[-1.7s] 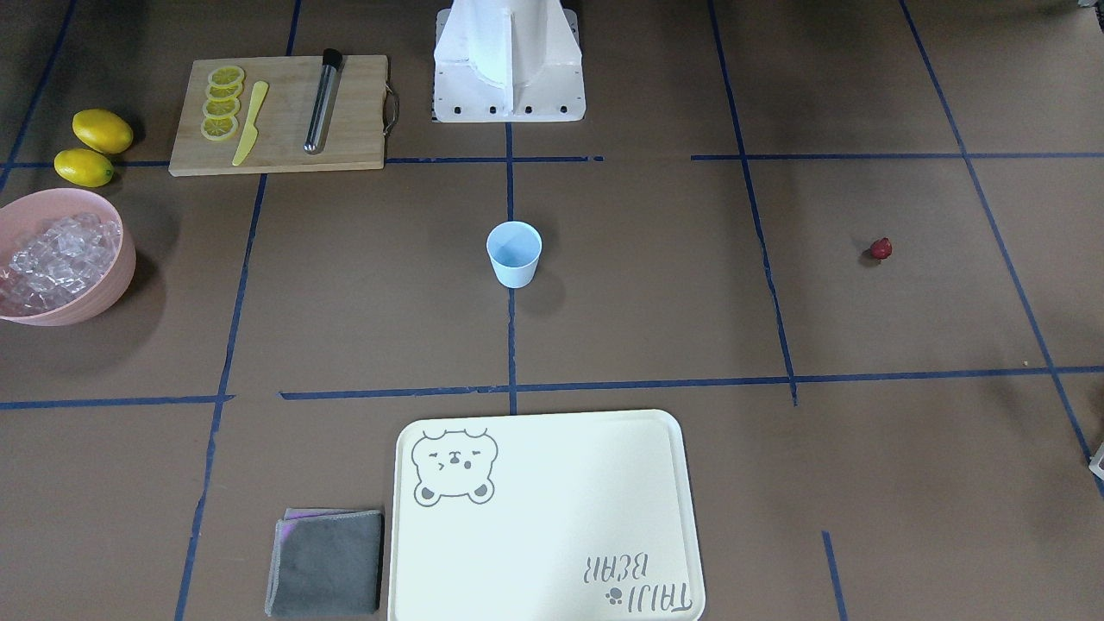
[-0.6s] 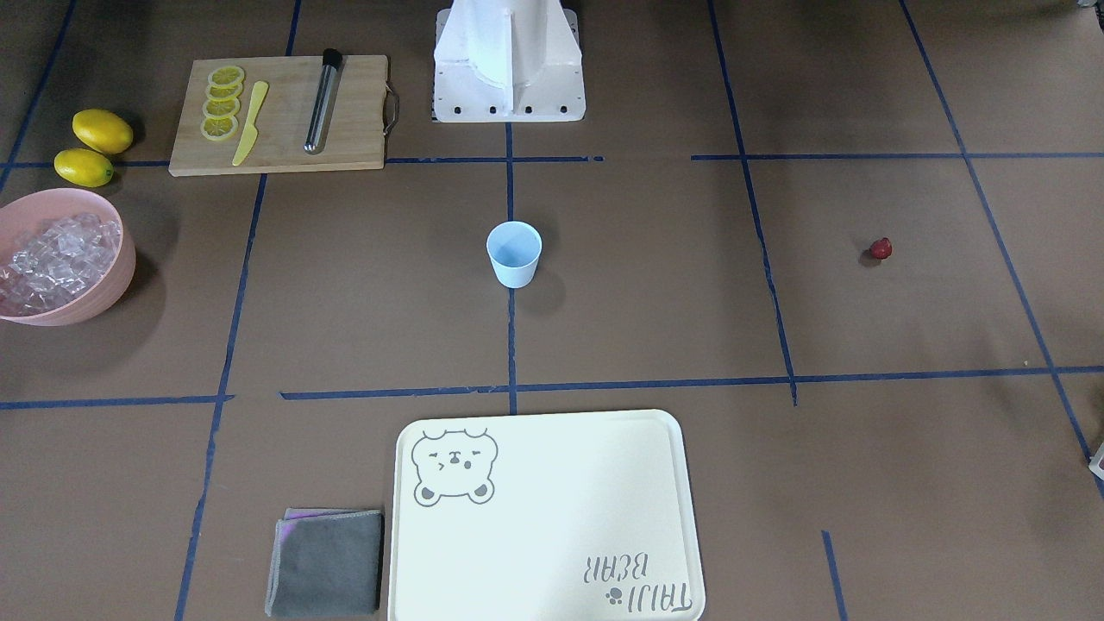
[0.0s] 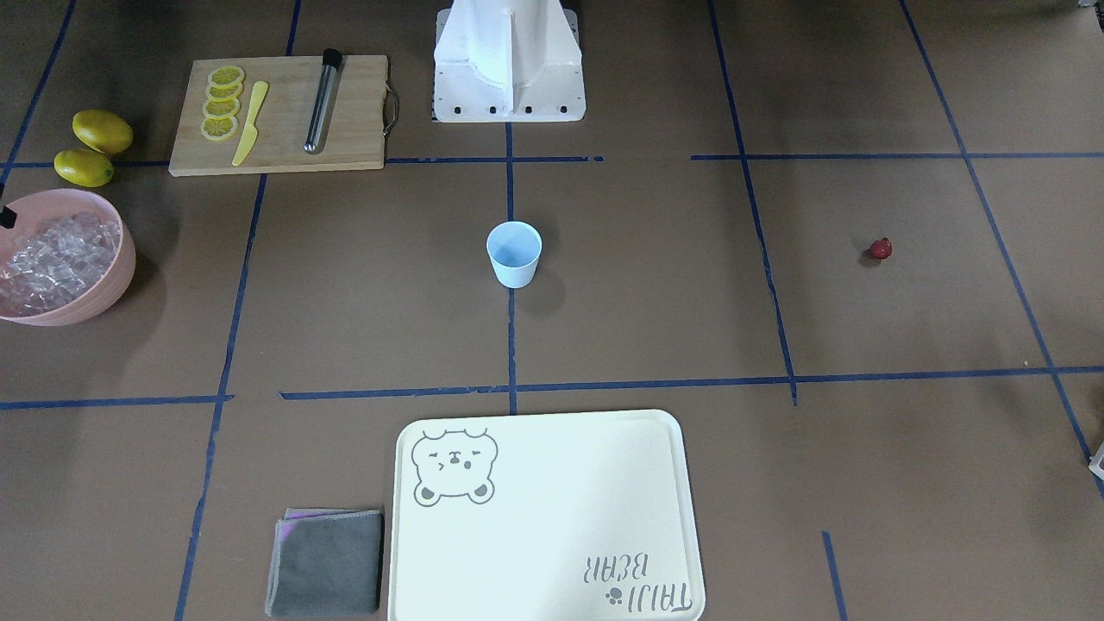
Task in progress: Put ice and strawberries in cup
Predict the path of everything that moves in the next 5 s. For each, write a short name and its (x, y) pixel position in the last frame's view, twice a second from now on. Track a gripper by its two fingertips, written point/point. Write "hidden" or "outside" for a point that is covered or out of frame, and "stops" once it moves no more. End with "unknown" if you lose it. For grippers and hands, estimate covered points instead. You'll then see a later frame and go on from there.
clear ice cube: (83, 245) (83, 245) (83, 245) (83, 245) (83, 245) (83, 245) (83, 245) (83, 245) (83, 243) (85, 232) (87, 220)
left gripper: (14, 223)/(0, 224) (55, 227)/(5, 227) (77, 232)/(16, 230) (87, 236)/(31, 233) (97, 240)/(45, 237) (96, 243)/(47, 239) (95, 245)/(49, 242) (95, 248)/(52, 244) (95, 247)/(57, 244) (97, 234)/(66, 233) (99, 221)/(75, 222)

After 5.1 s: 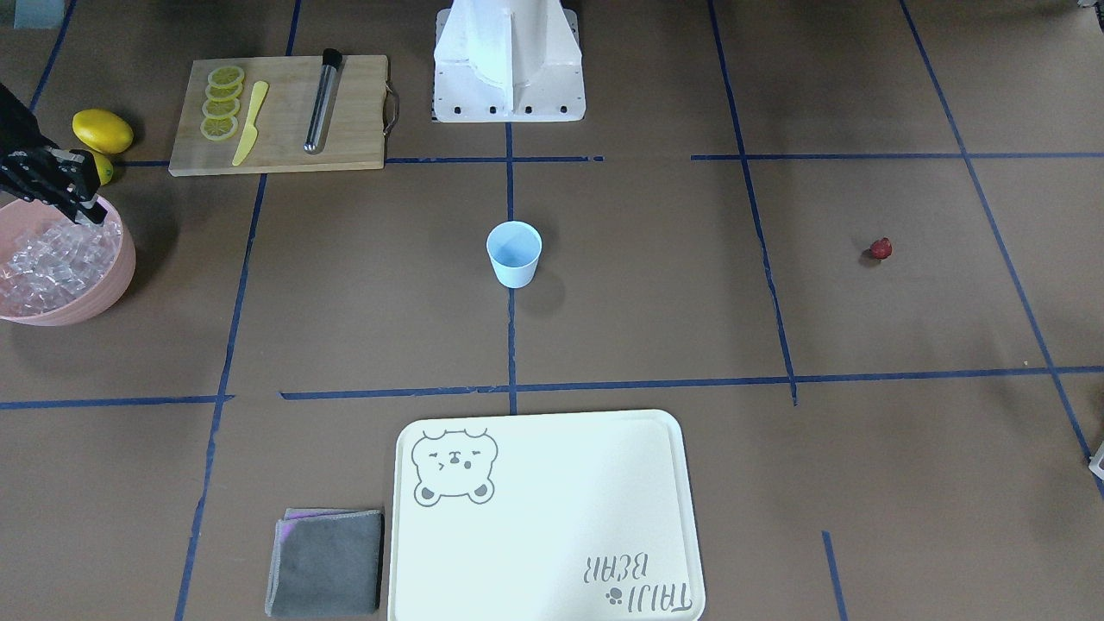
clear ice cube: (88, 217) (263, 205) (385, 204) (468, 220) (503, 242) (514, 258) stops
left gripper: (100, 217)/(78, 219) (272, 203)/(256, 207) (393, 203)/(377, 204) (478, 220)/(460, 219) (523, 233)/(490, 229) (520, 241)/(472, 234) (433, 251)/(388, 239) (267, 263)/(220, 252) (137, 265)/(84, 258) (84, 261)/(24, 264) (78, 267)/(14, 281)

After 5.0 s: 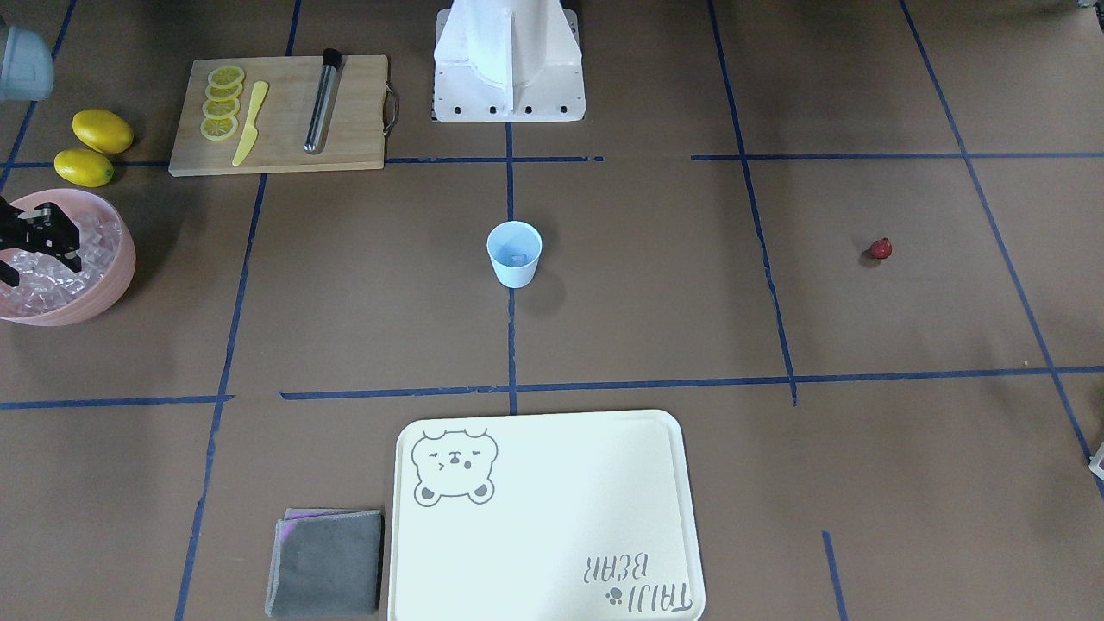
clear ice cube: (64, 276) (64, 276) (64, 276) (64, 276) (64, 276) (74, 267) (92, 252) (170, 237) (373, 225) (470, 226) (514, 233)
left gripper: (78, 267)/(14, 281) (82, 268)/(20, 285) (86, 269)/(26, 288) (89, 268)/(33, 286) (86, 270)/(40, 285) (93, 264)/(55, 275) (107, 250)/(77, 258) (183, 238)/(159, 242) (384, 226)/(364, 226) (481, 227)/(462, 226) (524, 235)/(505, 233)

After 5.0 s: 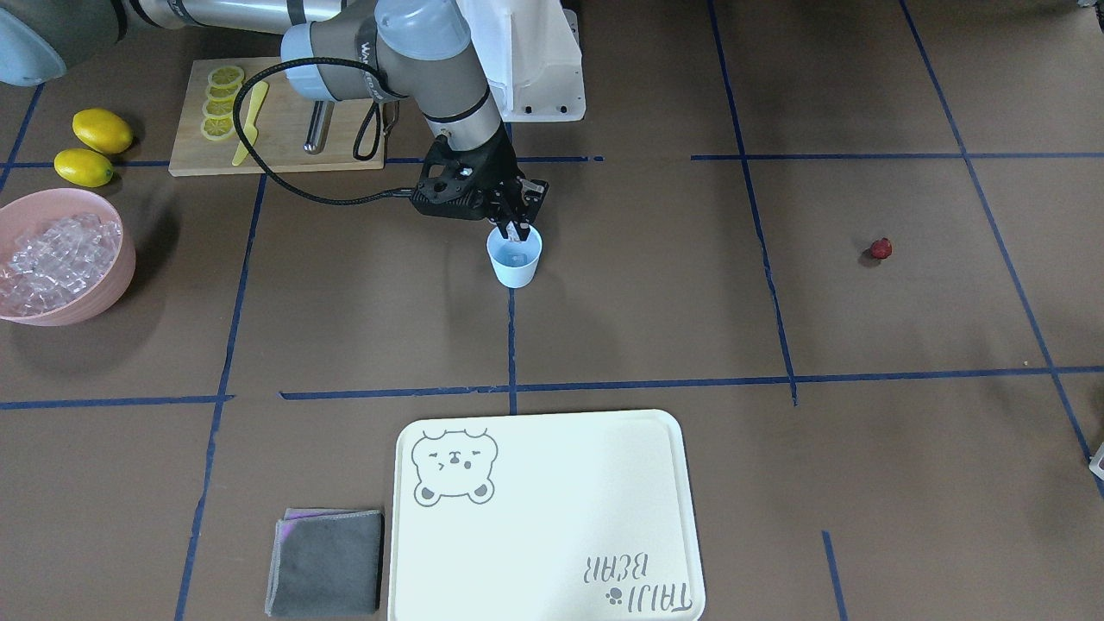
clear ice cube: (514, 233) (512, 248) (511, 259) stops
left gripper: (524, 235)/(505, 233) (531, 235)/(498, 231) (501, 236)/(459, 230) (400, 240)/(357, 233) (298, 244)/(255, 236) (197, 252)/(167, 247) (95, 261)/(82, 259) (61, 270)/(51, 271) (41, 277)/(32, 280) (37, 280)/(27, 284) (33, 283)/(22, 288)

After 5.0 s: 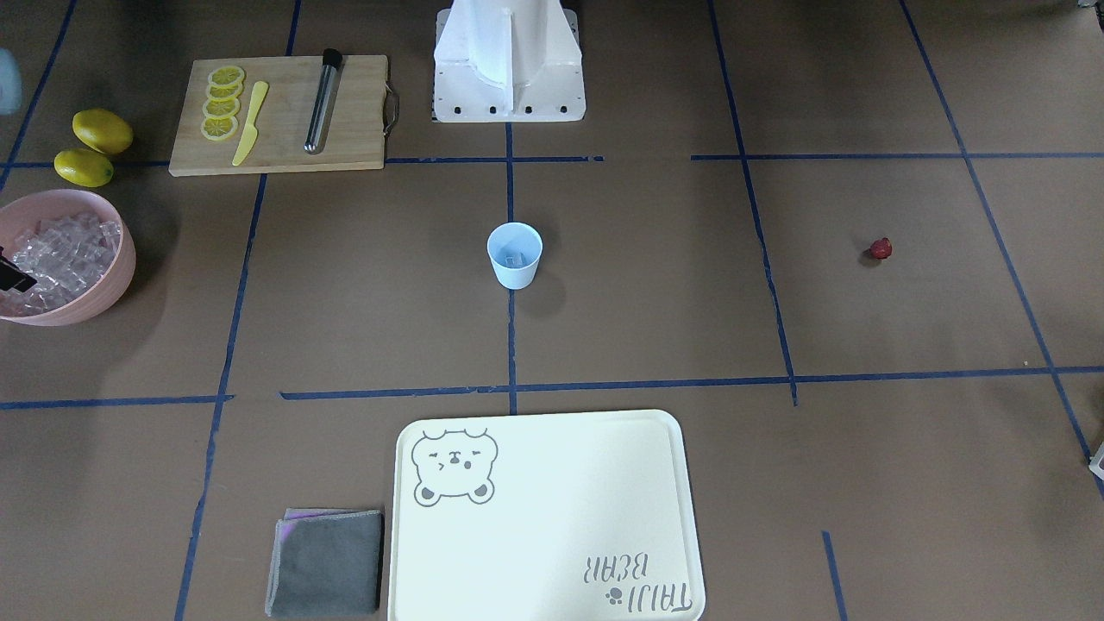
clear ice cube: (34, 271) (34, 271) (34, 271) (34, 271) (34, 271) (34, 271) (61, 267) (121, 259) (276, 238) (449, 216) (516, 218)
left gripper: (33, 283)/(22, 288) (38, 277)/(28, 283) (44, 272)/(33, 277) (45, 268)/(35, 273) (43, 266)/(33, 272) (41, 263)/(31, 270) (68, 260)/(57, 266) (132, 255)/(119, 259) (288, 235)/(273, 236) (461, 214)/(445, 212) (525, 218)/(509, 213)

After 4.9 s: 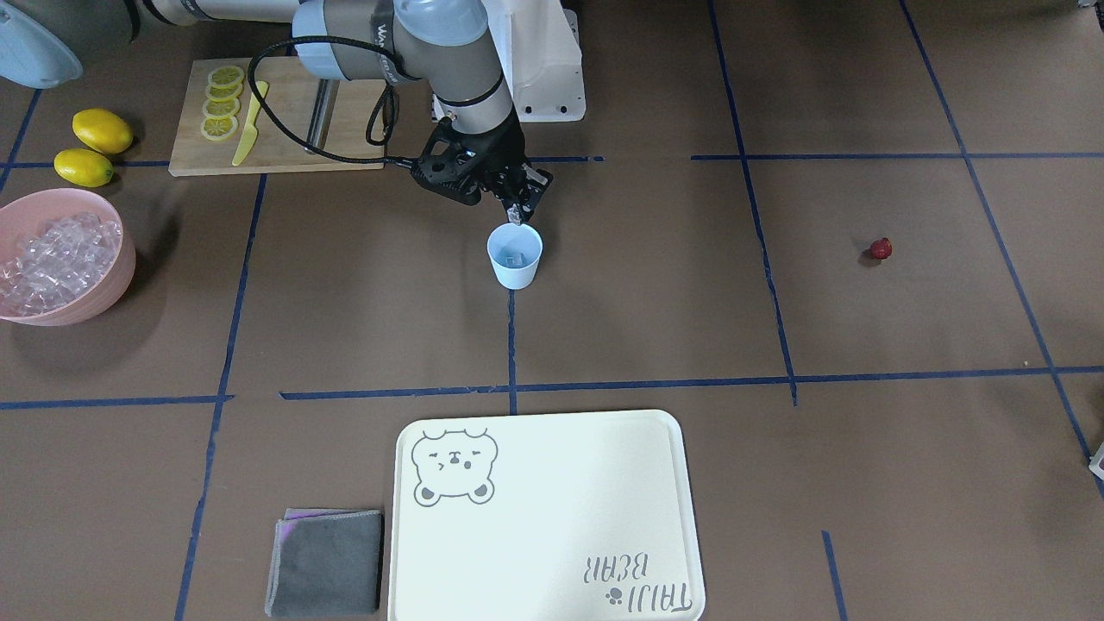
clear ice cube: (516, 216) (517, 224) (518, 237) (520, 251) (521, 260) stops
left gripper: (524, 216)/(509, 210) (527, 226)/(510, 219) (510, 230)/(481, 220) (482, 232)/(433, 215) (404, 230)/(340, 211) (247, 221)/(175, 208) (170, 216)/(111, 208) (124, 212)/(86, 209) (78, 208)/(60, 210) (62, 209)/(52, 212) (62, 211)/(52, 215)
right gripper: outside outside outside outside outside (1066, 162)/(1078, 148) (1019, 187)/(1032, 172) (954, 220)/(968, 206) (890, 254)/(903, 239) (867, 262)/(884, 249) (866, 255)/(889, 247)

